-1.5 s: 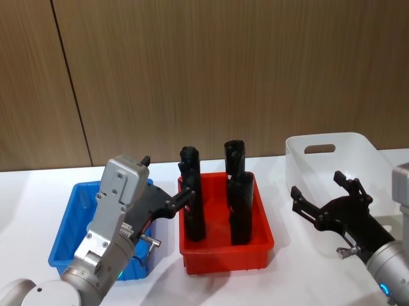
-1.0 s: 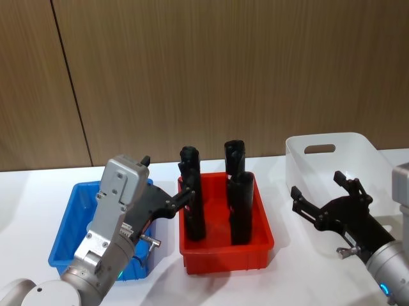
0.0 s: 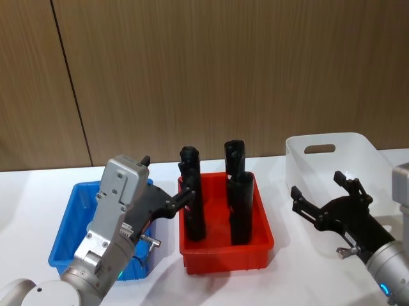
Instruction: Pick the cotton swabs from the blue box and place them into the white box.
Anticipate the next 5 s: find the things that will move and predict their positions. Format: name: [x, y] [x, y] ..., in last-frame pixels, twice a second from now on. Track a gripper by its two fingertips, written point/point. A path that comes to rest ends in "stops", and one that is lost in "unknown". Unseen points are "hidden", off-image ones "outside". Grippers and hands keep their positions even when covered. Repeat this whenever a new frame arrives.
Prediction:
robot's left gripper: [147, 163]/[189, 182] [147, 165]/[189, 183] [131, 175]/[173, 186] [99, 192]/[141, 195] [77, 217]/[119, 215] [75, 229]/[115, 226] [76, 227]/[115, 228] [73, 230]/[111, 233] [77, 231]/[114, 234] [86, 228]/[117, 231] [95, 229]/[119, 230]

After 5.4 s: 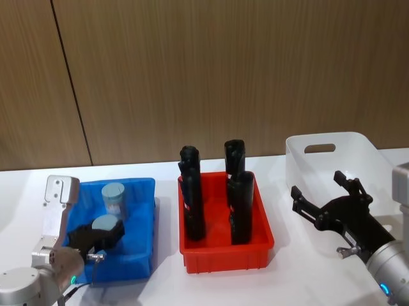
cotton swab jar with blue lid: [108, 234] [119, 203] [130, 171] [154, 154] [182, 151] [206, 158] [222, 162] [221, 158] [219, 155] stops
robot's left gripper: [95, 227]/[119, 228] [93, 191]/[118, 194] [110, 155]/[136, 164] [141, 135]/[166, 148] [176, 131]/[197, 149] [204, 138]/[222, 158] [215, 140]/[231, 161] [212, 135]/[228, 155] stops

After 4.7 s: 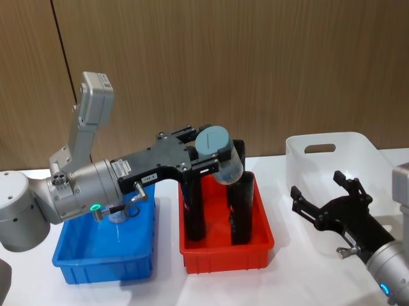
robot's right gripper: [293, 188]/[335, 173] [285, 188]/[325, 167] [269, 191]/[303, 162] [247, 197]/[274, 160] [227, 190]/[248, 153] [221, 181]/[241, 147] [219, 177]/[239, 143] [216, 179]/[235, 145] [212, 181]/[231, 147] [212, 174]/[225, 150] [210, 171]/[223, 147]

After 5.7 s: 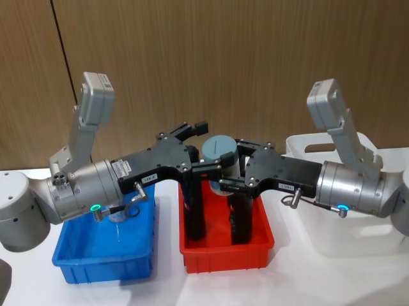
cotton swab jar with blue lid: [222, 164] [225, 164] [238, 161] [266, 155] [293, 149] [319, 149] [338, 179] [355, 202] [360, 204] stops
robot's right gripper: [208, 170]/[221, 146] [210, 169]/[223, 145] [224, 165]/[238, 144] [247, 156]/[263, 138] [276, 147]/[294, 133] [307, 145]/[327, 134] [321, 150]/[341, 141] [320, 153]/[351, 142] [323, 154]/[353, 142] stops

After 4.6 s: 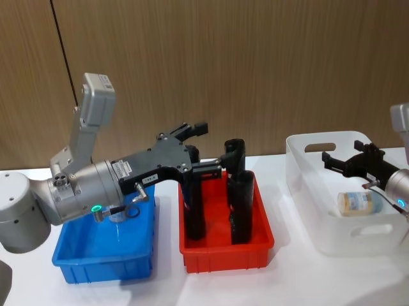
robot's left gripper: [205, 129]/[230, 159] [207, 134]/[235, 164] [208, 135]/[237, 166] [207, 136]/[236, 167] [194, 143]/[227, 170] [179, 150]/[215, 174] [162, 157]/[201, 179] [148, 162]/[190, 182] stops
robot's right gripper: [324, 154]/[354, 142] [324, 154]/[354, 142] [324, 154]/[354, 142] [323, 155]/[353, 143] [316, 162]/[347, 149] [308, 170]/[341, 157] [301, 178]/[336, 163] [296, 184]/[334, 169] [294, 188]/[335, 173] [293, 188]/[334, 174] [285, 193]/[323, 176]

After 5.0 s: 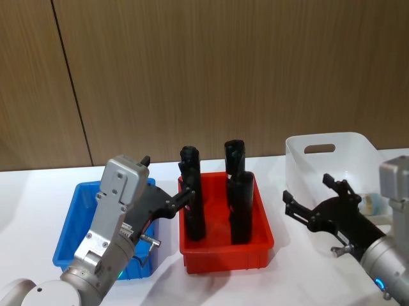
black plastic bag roll: [241, 208] [241, 208] [241, 208] [241, 208] [241, 208] [241, 208] [240, 206] [240, 206] [239, 206] [240, 203] [244, 183]
robot's right gripper: [285, 193]/[323, 176] [272, 199]/[306, 181] [266, 199]/[295, 182] [259, 201]/[284, 184] [249, 204]/[272, 187] [241, 203]/[263, 186] [237, 196]/[259, 179] [234, 192]/[255, 176] [231, 191]/[250, 176] [231, 188]/[241, 179] [233, 174]/[242, 166]

